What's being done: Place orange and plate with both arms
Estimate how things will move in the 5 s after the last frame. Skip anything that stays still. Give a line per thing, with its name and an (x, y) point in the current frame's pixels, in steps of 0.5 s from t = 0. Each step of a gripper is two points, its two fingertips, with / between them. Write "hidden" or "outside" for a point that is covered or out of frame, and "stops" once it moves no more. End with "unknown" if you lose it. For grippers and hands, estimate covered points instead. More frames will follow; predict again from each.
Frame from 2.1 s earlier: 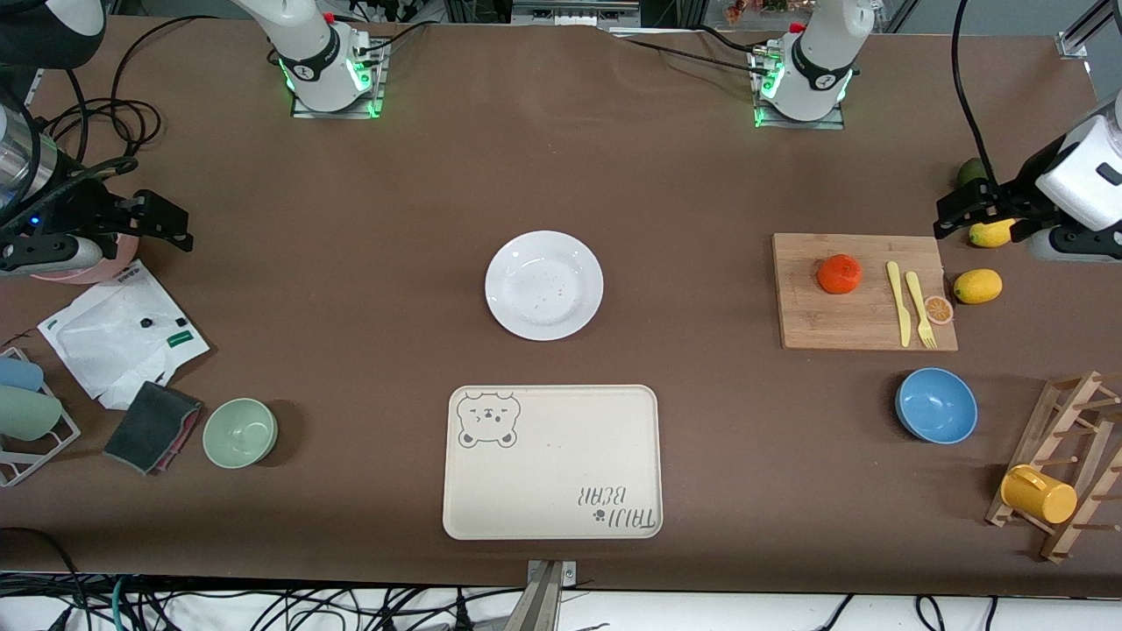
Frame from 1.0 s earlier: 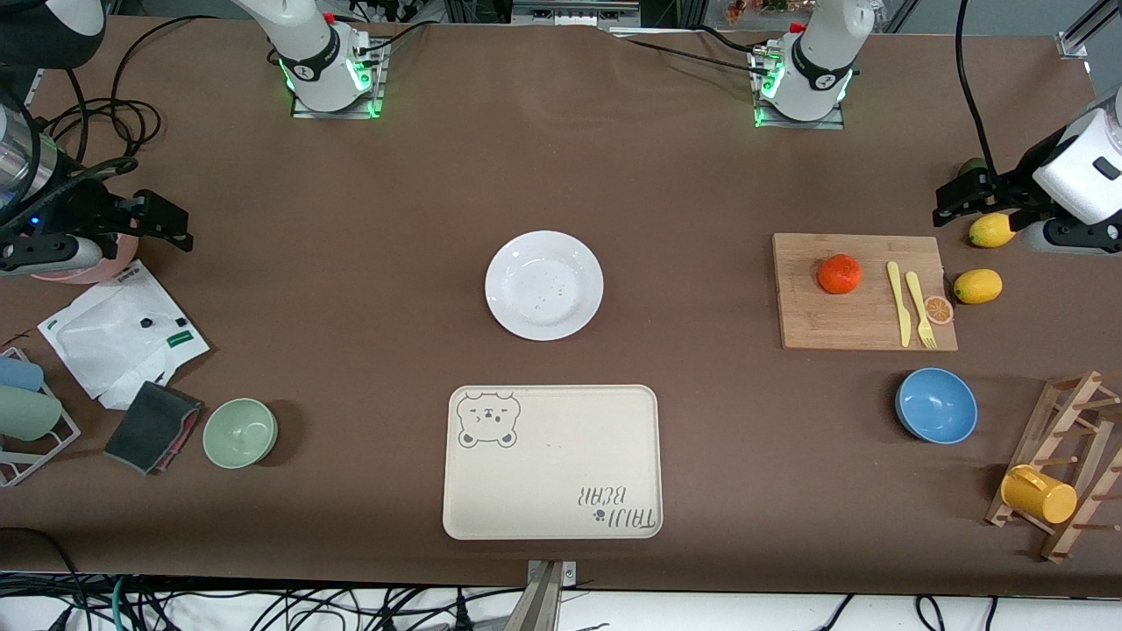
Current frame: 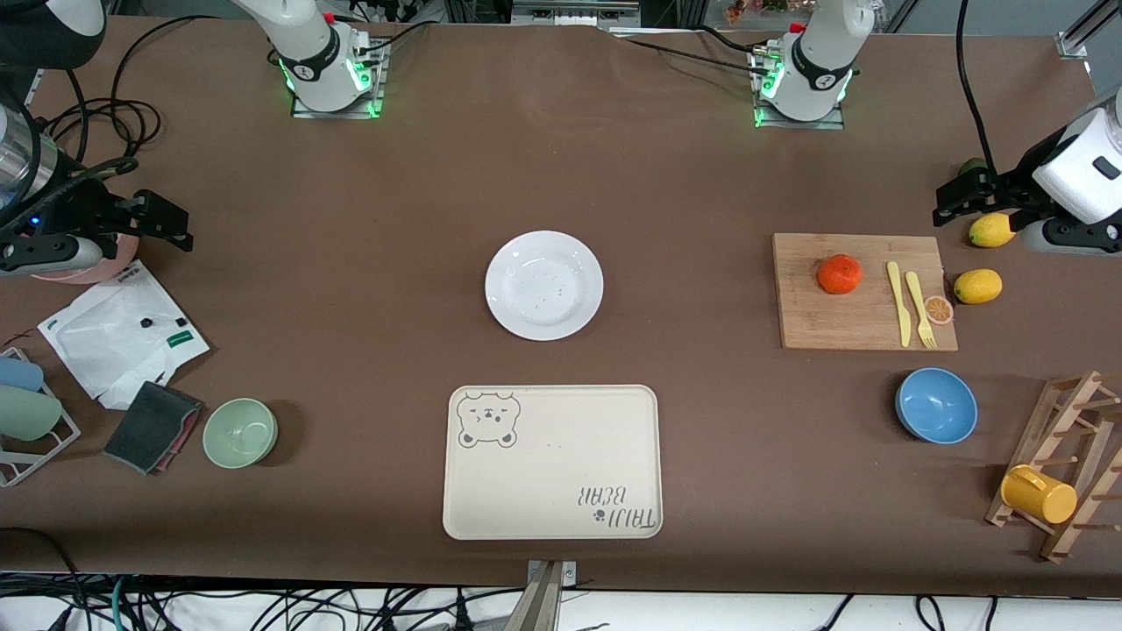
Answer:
robot's left gripper: (938, 219)/(1008, 224) (937, 219)/(1007, 224) (937, 220)/(1006, 225) (937, 220)/(1007, 225) (937, 220)/(1006, 225) (937, 221)/(1006, 226) (936, 222)/(1005, 227) (939, 231)/(1006, 234) (918, 257)/(974, 259) (868, 259)/(917, 261) (831, 260)/(875, 261)

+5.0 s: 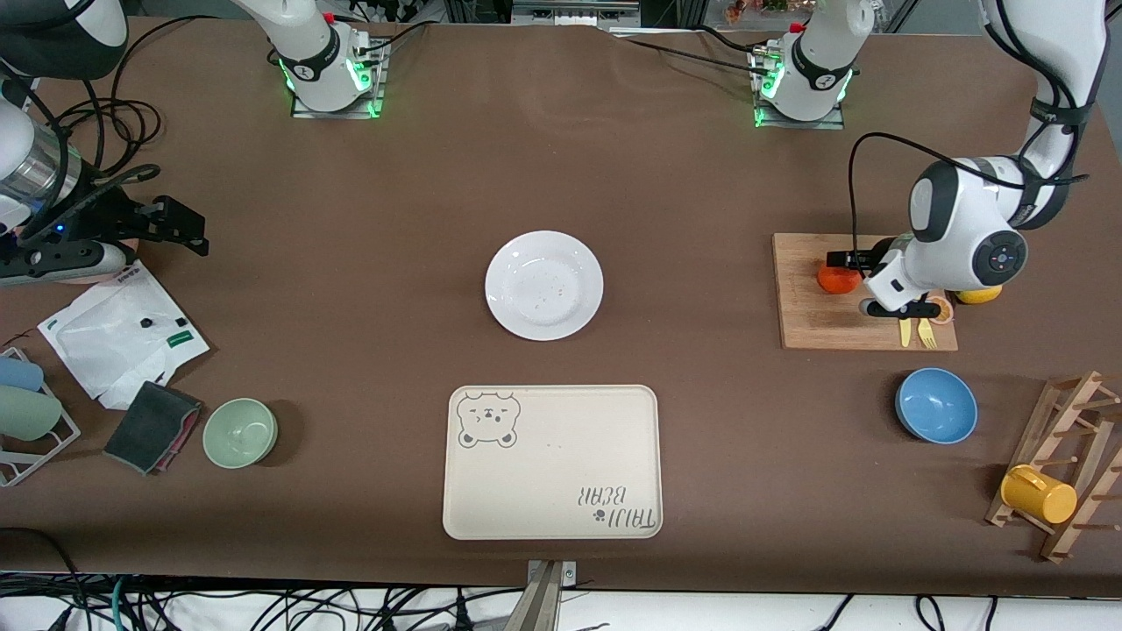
orange: (840, 273) (840, 273) (840, 273) (840, 273) (839, 283) (838, 292) (759, 285) (665, 275) hidden hidden hidden
robot's left gripper: (831, 260)/(875, 261) (825, 262)/(868, 263) (821, 268)/(862, 267) (821, 274)/(859, 274) (824, 277)/(860, 277) (817, 293)/(857, 291) (736, 288)/(776, 284) (641, 276)/(681, 267) (576, 264)/(614, 254) (529, 259)/(566, 250) (526, 278)/(563, 273)

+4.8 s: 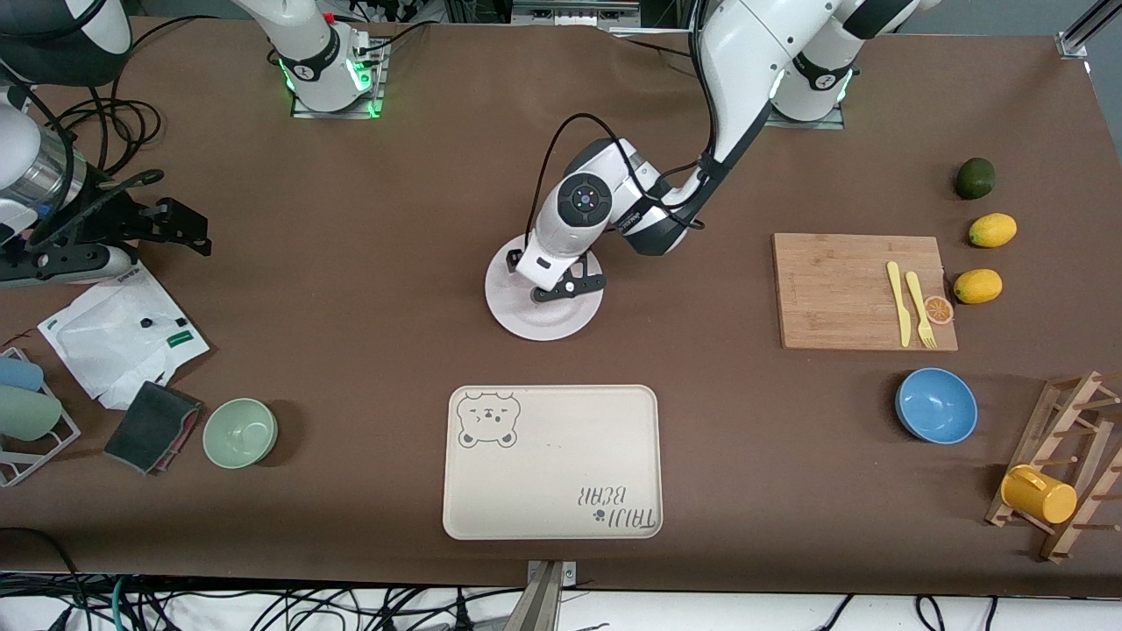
robot's left gripper: (523, 267)/(560, 259) (530, 284)/(567, 280) (532, 291)/(576, 286) (619, 307)/(669, 298) (738, 328)/(793, 327) (833, 276)/(900, 278) (860, 236)/(929, 239) (853, 233)/(922, 239) (840, 195)/(911, 208) (857, 188)/(929, 198) (903, 182)/(980, 190)
robot's right gripper: (140, 258)/(206, 250) (140, 258)/(206, 250) (140, 258)/(206, 250) (141, 257)/(207, 249) (162, 259)/(226, 250) (222, 271)/(278, 258) (277, 276)/(325, 263) (322, 287)/(363, 275) (374, 300)/(402, 289) (412, 291)/(437, 280) (449, 286)/(473, 276)

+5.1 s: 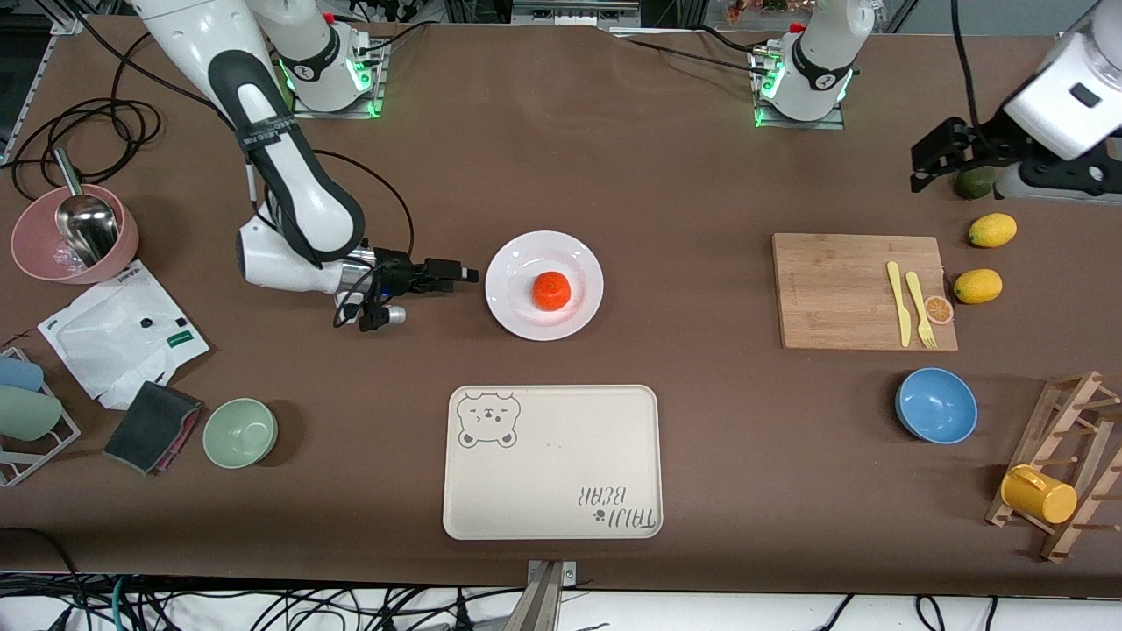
orange: (550, 291) (551, 291) (552, 291) (552, 291) (555, 291) (557, 291) (558, 291) (559, 294) (558, 314) (560, 344) (563, 385)
white plate: (543, 284) (544, 284) (546, 284) (547, 284) (549, 284) (551, 284) (552, 285) (552, 288) (551, 305) (553, 333) (558, 372)
robot's left gripper: (914, 185)/(990, 192) (897, 203)/(969, 209) (870, 213)/(938, 222) (869, 221)/(936, 228) (869, 221)/(936, 229) (866, 221)/(933, 228) (871, 224)/(938, 231) (891, 228)/(959, 233) stops
robot's right gripper: (453, 286)/(476, 276) (476, 288)/(499, 279) (483, 289)/(504, 280) (492, 288)/(511, 279) (498, 288)/(509, 282) (501, 287)/(508, 283) (505, 286)/(505, 285) (505, 286)/(506, 286) (501, 299)/(502, 299) (500, 323)/(501, 323) (505, 362)/(506, 362)

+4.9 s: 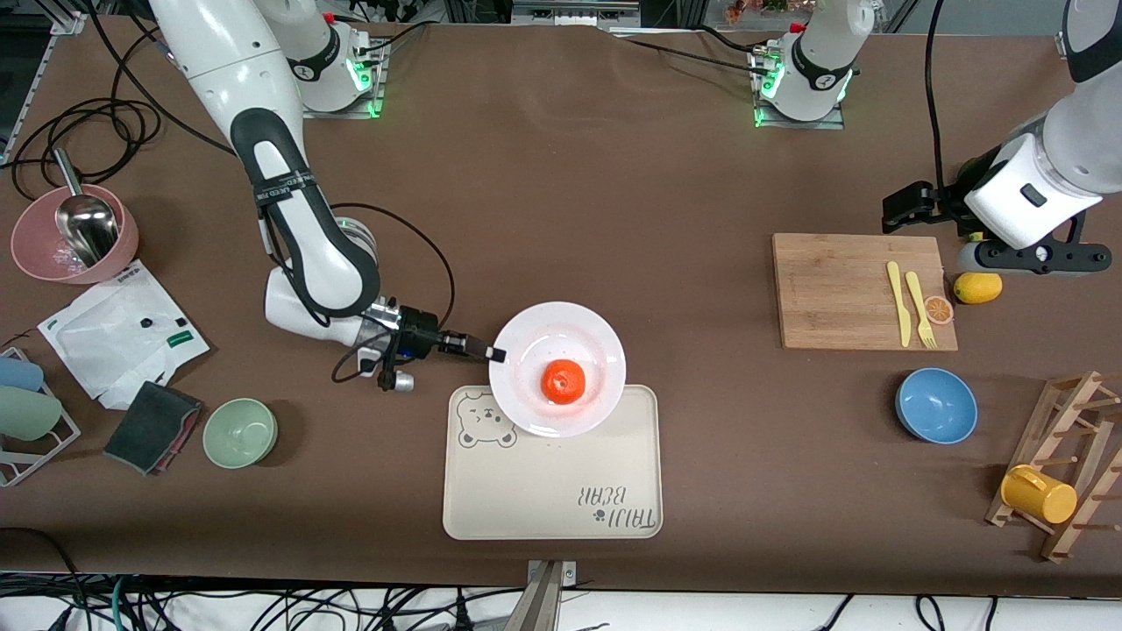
orange: (563, 380) (566, 404) (569, 428) (572, 449) stops
white plate: (558, 368) (561, 392) (565, 416) (568, 437) stops
robot's right gripper: (504, 355)/(504, 355) (511, 394)/(512, 394) (517, 418)/(517, 418) (519, 419)/(519, 419) (513, 421)/(519, 422) (509, 419)/(517, 420) (496, 403)/(506, 404) (470, 367)/(484, 365) (399, 337)/(429, 329) (296, 309)/(336, 294) (199, 269)/(255, 247)

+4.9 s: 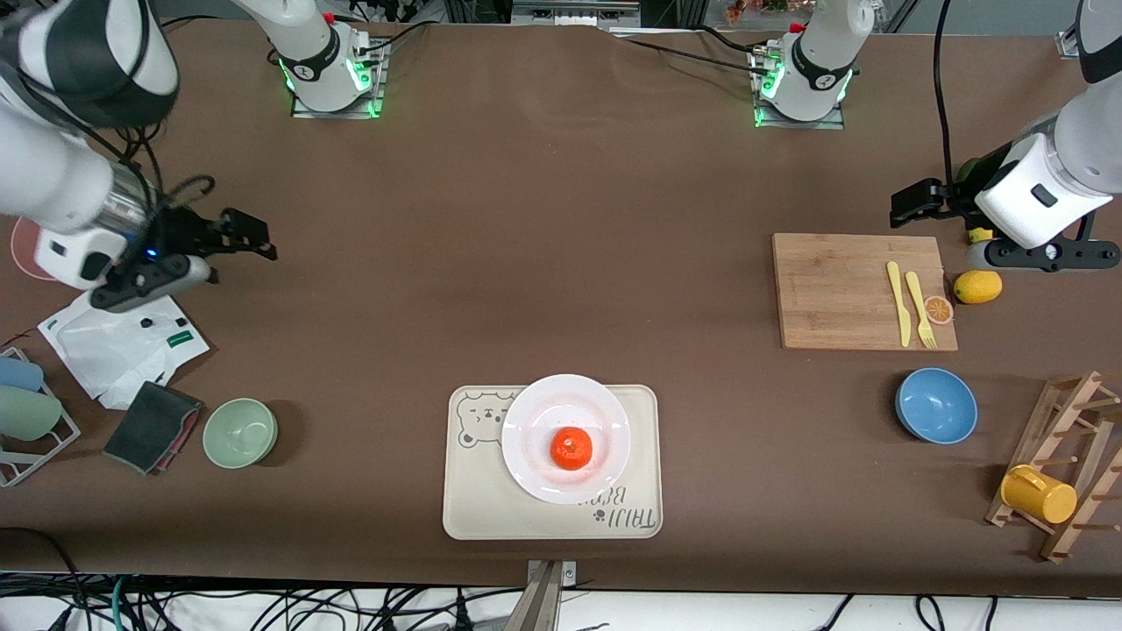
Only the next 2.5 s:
robot's right gripper: (216, 276)/(270, 254) (135, 247)/(202, 224) (152, 220)/(220, 203) (136, 221)/(204, 207) (132, 221)/(200, 207) (125, 221)/(195, 208)

